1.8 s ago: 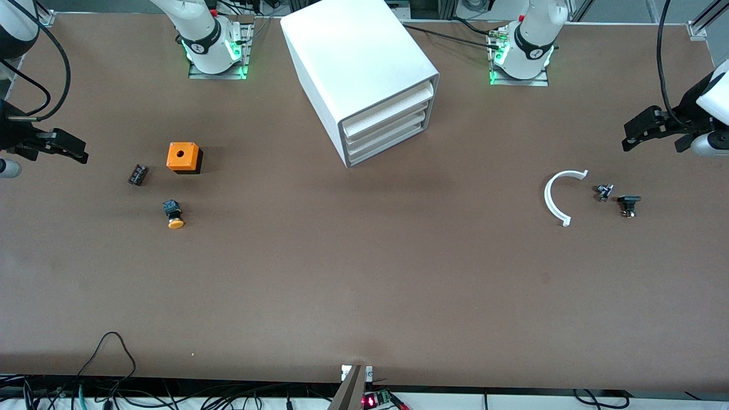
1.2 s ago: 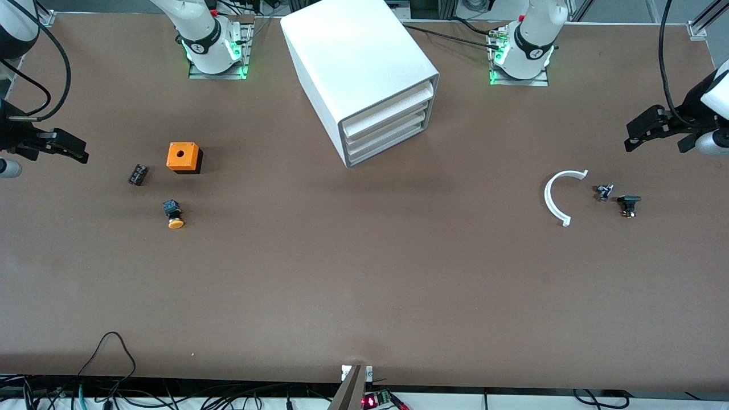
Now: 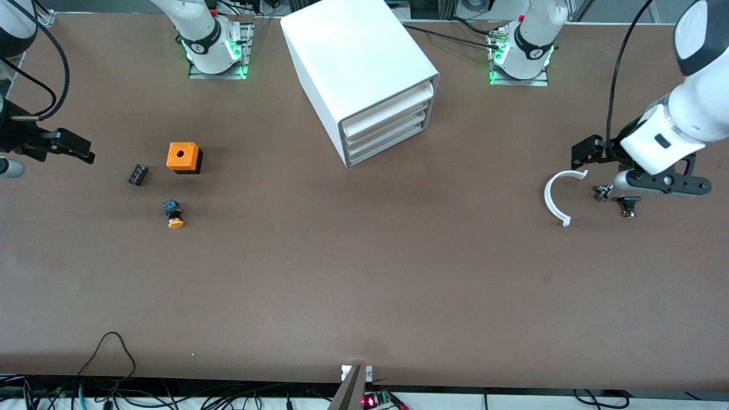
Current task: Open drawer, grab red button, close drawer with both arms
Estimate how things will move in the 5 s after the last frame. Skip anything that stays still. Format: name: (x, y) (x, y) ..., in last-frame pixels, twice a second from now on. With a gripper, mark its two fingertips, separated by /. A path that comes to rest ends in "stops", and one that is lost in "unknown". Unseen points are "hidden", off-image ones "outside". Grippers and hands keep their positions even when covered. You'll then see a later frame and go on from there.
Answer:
white drawer: (369, 90) (369, 90) (369, 90) (369, 90) (369, 90) (369, 90) (379, 104) (396, 131) (408, 151) (410, 156) (410, 156)
red push button: hidden hidden hidden hidden hidden hidden (388, 125) (397, 139) (409, 159) (411, 164) (411, 164)
robot's left gripper: (574, 165)/(617, 171) (539, 171)/(576, 179) (483, 167)/(506, 173) (439, 138)/(454, 146) (409, 117)/(422, 125) (399, 110)/(411, 117) (400, 112)/(404, 115) (433, 157)/(436, 158) (442, 174)/(446, 176) (461, 194)/(474, 198) (495, 207)/(509, 211)
robot's right gripper: (46, 157)/(90, 159) (50, 157)/(93, 159) (71, 158)/(115, 157) (87, 155)/(129, 152) (87, 155)/(129, 152) (87, 155)/(130, 152) (90, 151)/(133, 146) (175, 181)/(215, 168) (279, 185)/(310, 157) (360, 173)/(374, 138) (376, 178)/(370, 146)

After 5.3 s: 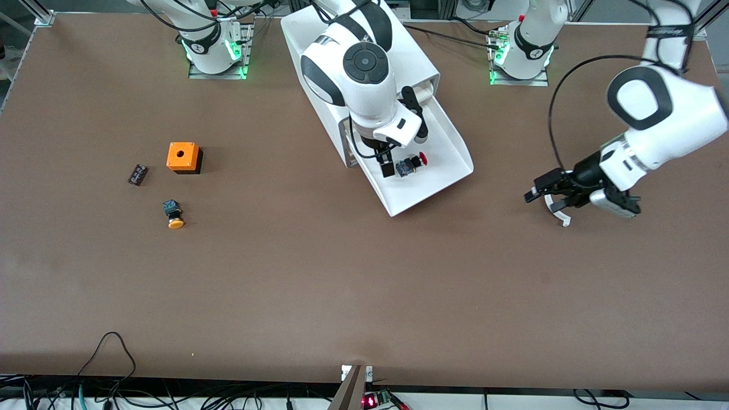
red push button: (411, 164) (411, 164) (411, 164) (411, 164) (412, 164) (414, 163) (422, 161) (403, 185) (330, 199) (245, 209) (210, 212)
robot's left gripper: (526, 200)/(549, 210) (583, 176)/(618, 187) (609, 157)/(653, 156) (613, 155)/(655, 147) (613, 155)/(656, 147) (613, 155)/(656, 147) (613, 155)/(656, 147) (596, 172)/(638, 166) (507, 218)/(540, 208) (452, 220)/(478, 206) (429, 204)/(454, 191)
robot's right gripper: (385, 172)/(376, 141) (400, 175)/(390, 145) (406, 182)/(396, 153) (408, 177)/(399, 154) (406, 175)/(400, 158) (406, 173)/(401, 160) (414, 169)/(411, 156) (396, 189)/(401, 174) (293, 237)/(308, 229) (230, 224)/(245, 223) (202, 210)/(217, 209)

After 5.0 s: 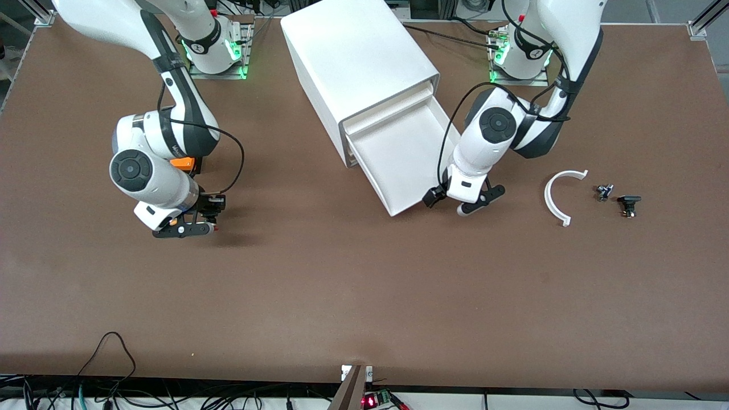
white drawer: (410, 156) (395, 134) (377, 107) (369, 90) stops
robot's left gripper: (428, 204)/(454, 190) (407, 184)/(434, 174) (391, 158)/(420, 151) (382, 141)/(411, 136) (406, 170)/(434, 161) (475, 196)/(508, 187) (548, 167)/(592, 165) (600, 154)/(649, 157) (611, 143)/(661, 147) (623, 147)/(672, 149) (632, 150)/(681, 152)
robot's right gripper: (203, 210)/(217, 209) (199, 207)/(212, 203) (204, 205)/(219, 200) (173, 203)/(207, 200) (147, 189)/(186, 193) (106, 175)/(152, 182) (57, 171)/(102, 180) (46, 158)/(92, 165) stops

